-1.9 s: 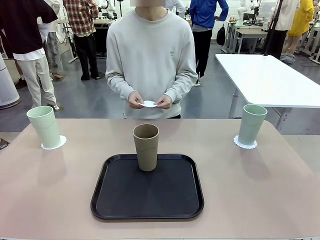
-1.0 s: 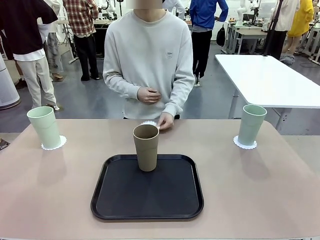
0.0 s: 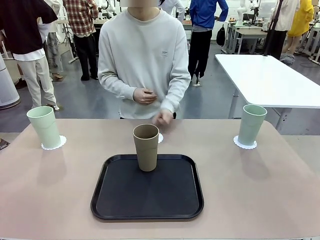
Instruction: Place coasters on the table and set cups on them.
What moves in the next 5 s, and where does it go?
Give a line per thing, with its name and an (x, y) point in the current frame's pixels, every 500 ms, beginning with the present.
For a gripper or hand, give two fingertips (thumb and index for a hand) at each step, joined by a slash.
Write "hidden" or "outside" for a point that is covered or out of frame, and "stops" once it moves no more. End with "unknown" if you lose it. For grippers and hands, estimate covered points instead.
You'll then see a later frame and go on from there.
human hand on the left: (153, 91)/(157, 97) (145, 96)/(144, 102) (142, 98)/(141, 104) (142, 98)/(142, 104) (147, 98)/(147, 103) (150, 98)/(153, 104) (150, 101)/(153, 106) stops
human hand on the right: (154, 122)/(157, 125) (137, 103)/(133, 109) (133, 100)/(127, 106) (133, 99)/(129, 107) (137, 99)/(134, 105) (142, 98)/(139, 108) (143, 101)/(139, 111) stops
robot's right gripper: outside outside outside outside outside outside outside (301, 74)/(307, 70) (216, 93)/(211, 104) (210, 124)/(207, 134) (212, 125)/(209, 134)

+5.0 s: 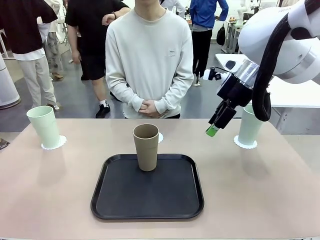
robot's right gripper: (212, 125)/(209, 134) (202, 128)/(204, 139) (189, 131)/(198, 145) (187, 131)/(189, 146) (180, 135)/(182, 148) (180, 133)/(182, 147) (177, 137)/(179, 151) (168, 138)/(168, 151) (163, 143)/(163, 157) (159, 145)/(159, 159) (159, 145)/(160, 160)

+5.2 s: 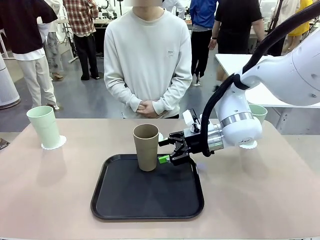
brown cup: (146, 147) (144, 146) (139, 144) (140, 145) (144, 146) (143, 146) (143, 147) (142, 140) (140, 128) (143, 112) (152, 102)
robot's right gripper: (159, 145)/(159, 160) (155, 140)/(152, 154) (149, 142)/(147, 157) (148, 145)/(146, 160) (147, 147)/(146, 162) (146, 146)/(145, 161) (141, 147)/(141, 158) (138, 149)/(139, 155) (136, 122)/(135, 135) (139, 113)/(135, 126) (153, 100)/(150, 110)

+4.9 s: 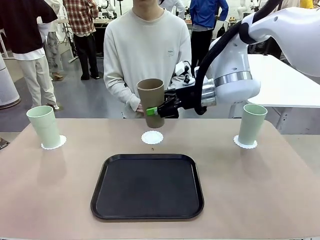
brown cup: (152, 103) (154, 99) (153, 99) (150, 102) (152, 109) (153, 115) (154, 122) (150, 120) stops
robot's right gripper: (150, 103)/(146, 113) (152, 99)/(149, 105) (151, 99)/(147, 105) (148, 102)/(145, 108) (148, 109)/(146, 116) (150, 115)/(150, 123) (150, 121)/(151, 129) (147, 119)/(148, 127) (147, 120)/(148, 130) (148, 119)/(149, 129) (153, 121)/(154, 130)

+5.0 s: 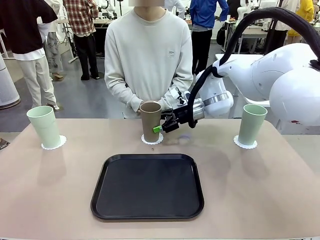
robot's right gripper: (153, 121)/(154, 130) (162, 121)/(162, 130) (189, 105)/(180, 115) (214, 108)/(198, 116) (201, 94)/(182, 100) (202, 90)/(182, 97) (202, 91)/(182, 98) (211, 93)/(190, 97) (289, 117)/(270, 105) (300, 123)/(281, 110) (297, 108)/(298, 85)

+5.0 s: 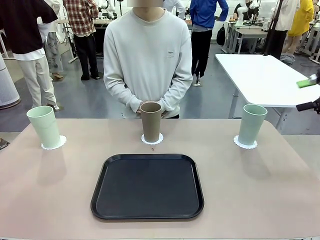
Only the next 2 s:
robot's right gripper: (297, 108)/(298, 85) (294, 128)/(294, 100) (300, 128)/(299, 101) stops

